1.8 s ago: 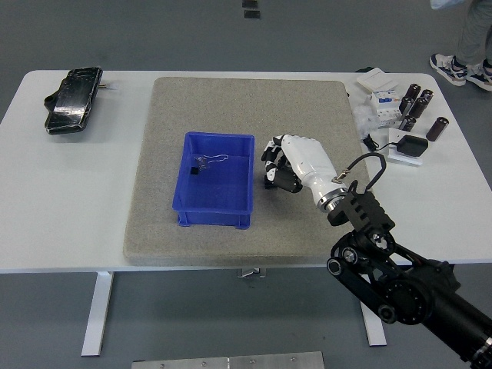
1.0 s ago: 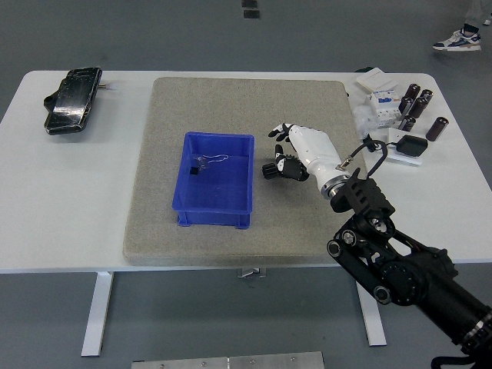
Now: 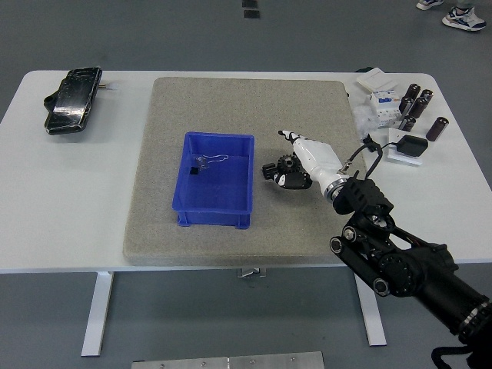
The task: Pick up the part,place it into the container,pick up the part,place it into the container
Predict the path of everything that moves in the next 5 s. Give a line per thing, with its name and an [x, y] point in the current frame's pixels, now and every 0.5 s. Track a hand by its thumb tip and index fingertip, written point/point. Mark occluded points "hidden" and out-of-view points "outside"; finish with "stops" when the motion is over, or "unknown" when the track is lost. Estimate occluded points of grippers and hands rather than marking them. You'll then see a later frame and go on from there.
large black gear: [289, 165] [289, 165] [289, 165] [289, 165] [288, 165] [288, 166] [260, 139] [216, 162] [200, 185] [195, 197] [195, 197]
white and black robot hand: [273, 176]/[279, 132] [275, 175]/[281, 141] [278, 170]/[280, 136] [277, 178]/[281, 145] [278, 179]/[283, 152] [282, 175]/[284, 155] [258, 154]/[256, 125] [215, 179]/[210, 149] [212, 176]/[217, 130] [252, 171]/[268, 122] [269, 190]/[281, 150]

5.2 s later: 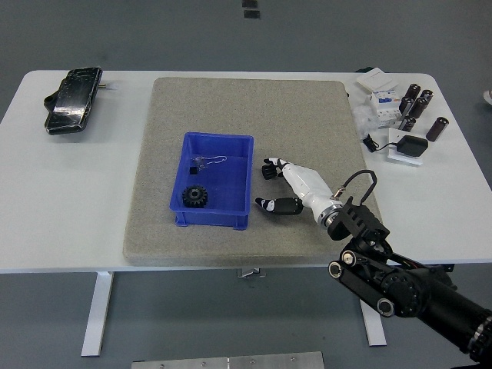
small black gear: [270, 171] [270, 171] [270, 171] [270, 171] [270, 170] [268, 165] [264, 151] [262, 143] [261, 142] [262, 142] [271, 149]
white and black robot hand: [256, 200]/[264, 161] [251, 206]/[252, 179] [265, 194]/[258, 194] [284, 181]/[276, 184] [282, 181]/[274, 178] [257, 202]/[252, 182] [251, 208]/[253, 163] [258, 193]/[264, 148] [272, 167]/[278, 126] [278, 153]/[281, 115] [286, 149]/[288, 113]
human hand on the left: outside outside outside outside outside outside outside outside outside [158, 47]/[162, 61] [264, 130]/[260, 144]

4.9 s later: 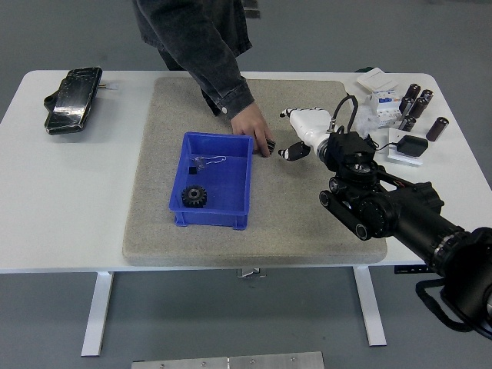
small black gear: [268, 146] [282, 162] [283, 163] [283, 163] [282, 159] [280, 139] [254, 140] [209, 163] [197, 173] stops
white and black robot hand: [279, 152]/[281, 115] [312, 139]/[316, 102] [292, 161]/[295, 125] [281, 174]/[280, 144] [283, 167]/[279, 150] [282, 148]/[277, 130] [259, 150]/[251, 131] [221, 169]/[214, 136] [233, 144]/[238, 99] [288, 131]/[299, 102] [327, 141]/[333, 129]
human hand on the left: [271, 141]/[268, 155] [232, 88]/[232, 99] [93, 16]/[91, 22] [136, 41]/[146, 46] [143, 98]/[167, 107] [114, 82]/[134, 89] [72, 43]/[84, 48] outside outside outside outside

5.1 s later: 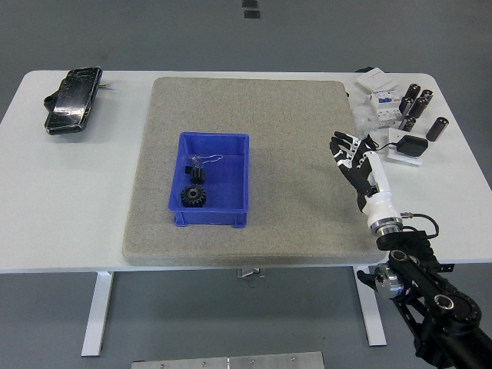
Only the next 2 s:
white and black robot hand: [331, 143]/[335, 133] [341, 142]/[347, 130] [344, 135]/[349, 124] [354, 140]/[358, 122] [361, 141]/[366, 120]

